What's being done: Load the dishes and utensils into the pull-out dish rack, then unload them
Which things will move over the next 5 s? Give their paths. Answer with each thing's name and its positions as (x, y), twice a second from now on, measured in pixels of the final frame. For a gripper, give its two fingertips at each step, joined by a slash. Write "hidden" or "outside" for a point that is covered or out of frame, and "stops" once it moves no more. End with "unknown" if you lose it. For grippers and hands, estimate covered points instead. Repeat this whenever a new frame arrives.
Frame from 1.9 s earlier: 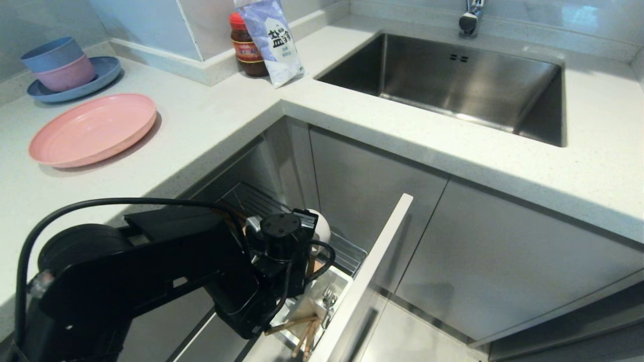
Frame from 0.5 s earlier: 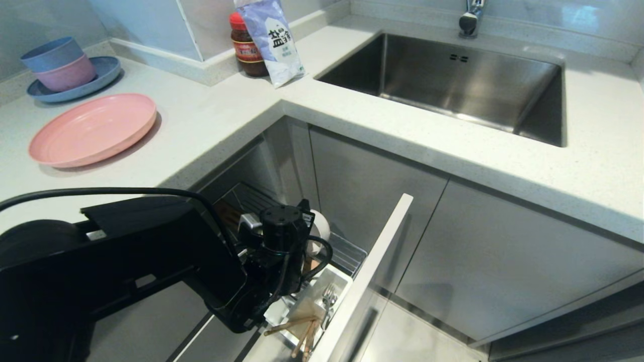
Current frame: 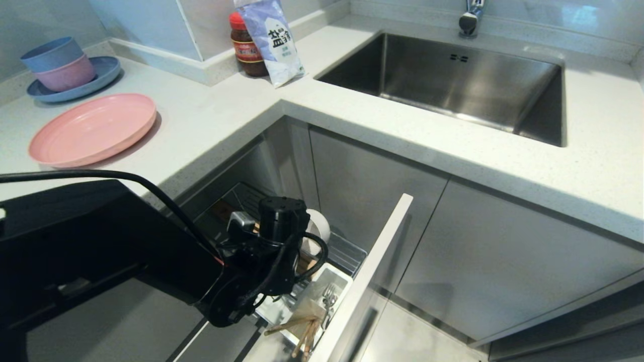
robot's left gripper: (290, 238)/(305, 202) (280, 241)/(299, 203) (282, 208)/(282, 207) (255, 83)/(256, 82) (112, 29)/(113, 28) (72, 80)/(73, 80) (79, 115)/(81, 115) (78, 118)/(124, 116) (85, 125)/(144, 122) (100, 133)/(160, 129) (104, 135)/(165, 131)

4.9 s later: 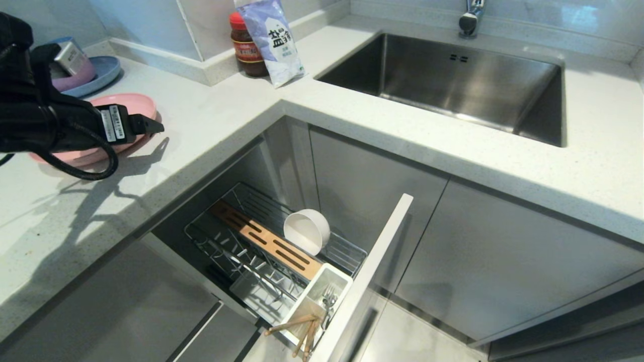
pink plate: (94, 129) (94, 129) (94, 129) (94, 129) (74, 131) (56, 144) (39, 147) (64, 118) (90, 89) (181, 97) (248, 180)
robot's left gripper: (104, 134)/(165, 130) (104, 136)/(165, 132) (104, 138)/(166, 133) (108, 136)/(158, 133) (130, 133)/(131, 133) (123, 127)/(124, 127) (77, 110)/(78, 110) (40, 53)/(41, 53) outside (186, 0)/outside (258, 111)/(259, 110)

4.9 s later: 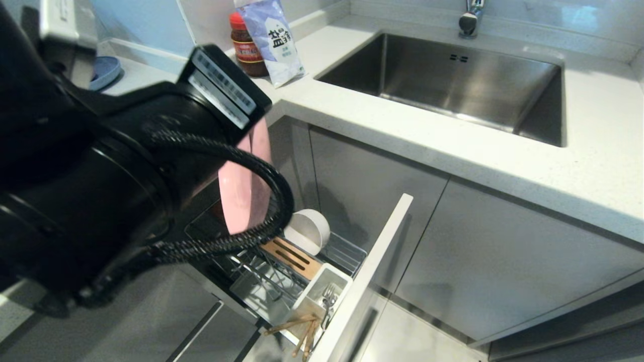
pink plate: (245, 170) (267, 248) (272, 257) (275, 247) (274, 251) (270, 251) (256, 249) (256, 252) (259, 256) stops
robot's left gripper: (253, 91)/(254, 90) (279, 196)/(279, 195) (270, 211)/(270, 211) (272, 204)/(273, 203) (273, 213)/(273, 212) (269, 220)/(269, 219) (254, 217)/(255, 217) (253, 225)/(254, 224) (256, 232)/(256, 231) (253, 240)/(261, 224) (249, 245)/(266, 214)

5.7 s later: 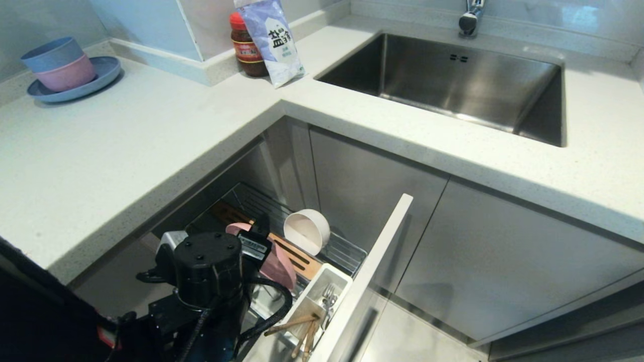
robot's left gripper: (242, 257)/(267, 217) (225, 253)/(253, 207) (225, 223)/(237, 201) (201, 102)/(202, 102) (78, 49)/(80, 49) outside outside outside outside outside outside

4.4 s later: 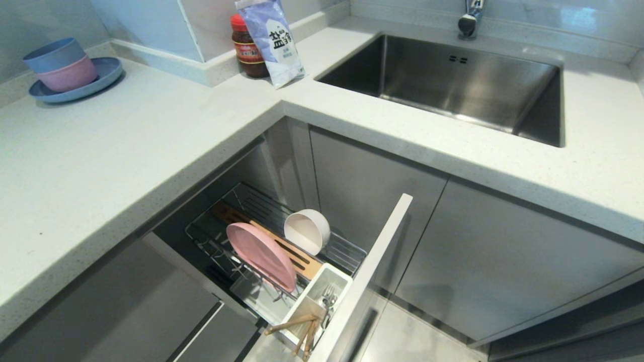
robot's left gripper: outside outside outside outside outside (79, 5)/(80, 3) (225, 120)/(225, 119) (261, 176)/(262, 175) (244, 220)/(244, 219) (234, 254)/(260, 226) (233, 269)/(267, 227)

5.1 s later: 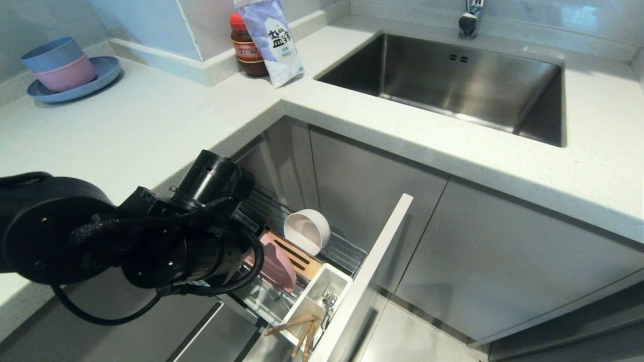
pink plate: (261, 257) (261, 257) (260, 257) (260, 257) (257, 255) (255, 246) (272, 236) (243, 189) (148, 98) (86, 38) hidden
robot's left gripper: (233, 271)/(269, 228) (242, 273)/(280, 234) (246, 278)/(284, 240) (252, 272)/(276, 248) (265, 258)/(270, 253) (261, 240)/(266, 235) (270, 222)/(273, 218) (294, 170)/(297, 165) (163, 15)/(163, 7) (42, 22)/(48, 20) outside

